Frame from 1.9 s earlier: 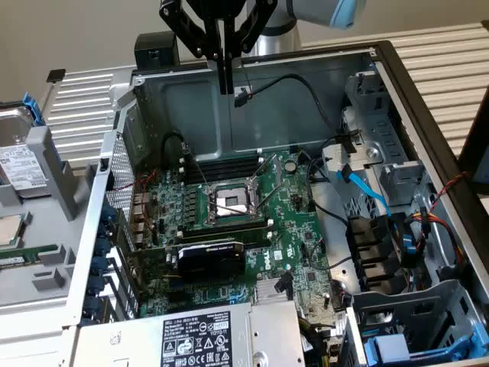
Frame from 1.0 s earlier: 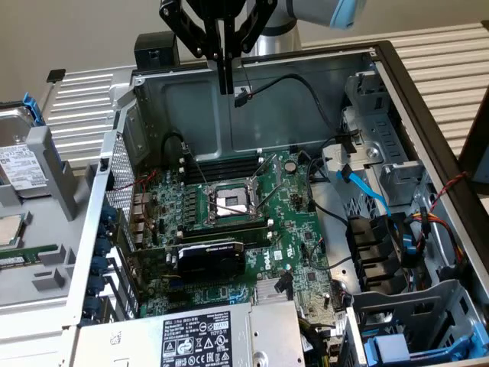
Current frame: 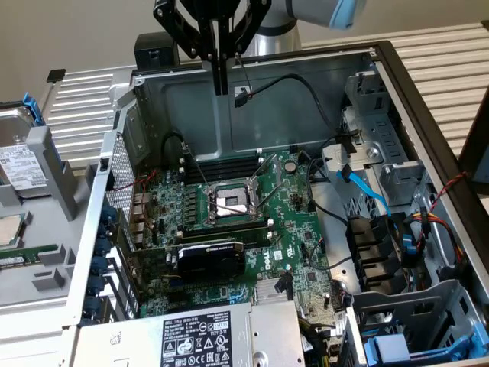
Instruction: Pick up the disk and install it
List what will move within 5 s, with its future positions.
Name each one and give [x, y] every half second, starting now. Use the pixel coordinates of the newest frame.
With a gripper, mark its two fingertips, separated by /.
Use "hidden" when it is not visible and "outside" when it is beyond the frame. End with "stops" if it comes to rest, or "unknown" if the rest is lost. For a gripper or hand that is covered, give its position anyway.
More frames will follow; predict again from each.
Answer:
black two-finger gripper: [218, 95]/[225, 94] [209, 96]/[216, 95] [198, 98]/[205, 97] [186, 98]/[193, 97] [174, 99]/[181, 98] [167, 99]/[174, 99] [161, 100]/[167, 99] [154, 101]/[160, 100] [147, 102]/[154, 101] [128, 104]/[136, 103] [110, 107]/[117, 106]

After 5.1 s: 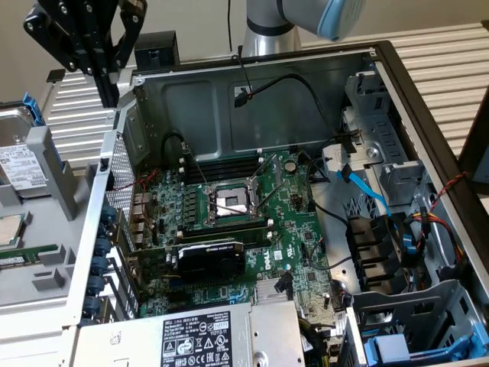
black two-finger gripper: [106, 107]/[114, 106] [95, 104]/[102, 103] [86, 99]/[94, 98] [70, 99]/[78, 98] [52, 99]/[60, 99] [37, 98]/[45, 98] [28, 94]/[36, 93] [13, 94]/[20, 93] [3, 93]/[11, 93] outside outside

